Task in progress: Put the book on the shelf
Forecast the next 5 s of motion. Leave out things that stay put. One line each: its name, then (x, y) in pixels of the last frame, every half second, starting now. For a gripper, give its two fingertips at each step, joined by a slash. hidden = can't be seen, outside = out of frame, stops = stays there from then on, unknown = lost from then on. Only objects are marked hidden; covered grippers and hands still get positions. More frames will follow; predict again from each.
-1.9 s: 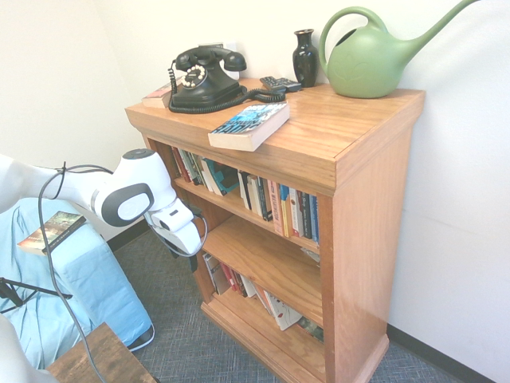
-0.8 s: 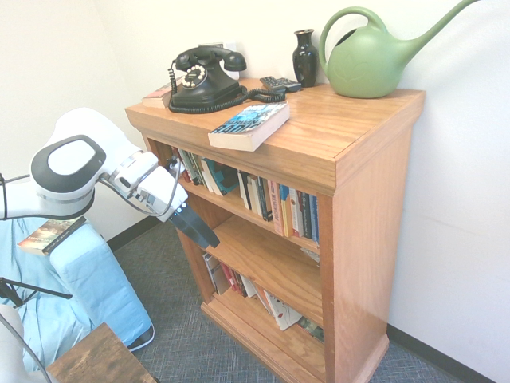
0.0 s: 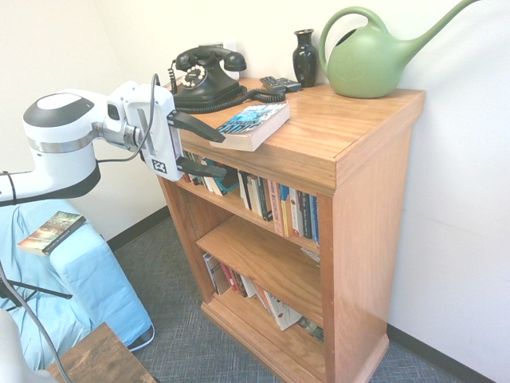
blue paperback book: (249, 125) (249, 125) (249, 125) (249, 125) (250, 126) (251, 124) (245, 121) (186, 139) (131, 176) (149, 203) (181, 200)
gripper: (222, 139)/(224, 171) (232, 136)/(235, 168) (243, 121)/(246, 153) (251, 116)/(254, 149) (254, 118)/(256, 146) (254, 127)/(255, 144) (253, 132)/(254, 140) (178, 147)/(178, 153) (114, 216)/(113, 218) (155, 229)/(152, 229) (190, 220)/(186, 221)

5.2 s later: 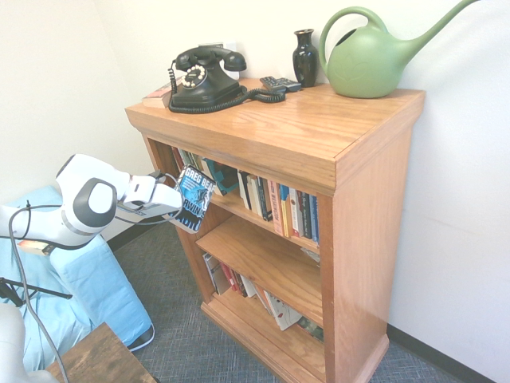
blue paperback book: (189, 199) (200, 186) (208, 177) (216, 176) (215, 184) (216, 186) (220, 180) (224, 177) (226, 176) stops
gripper: (198, 220)/(194, 220) (203, 203)/(199, 204) (213, 194)/(209, 194) (218, 192)/(215, 192) (218, 205)/(215, 205) (222, 204)/(218, 204) (227, 195)/(223, 195) (230, 187)/(227, 188) (231, 189)/(227, 189) (234, 188)/(230, 189) (235, 187)/(227, 188)

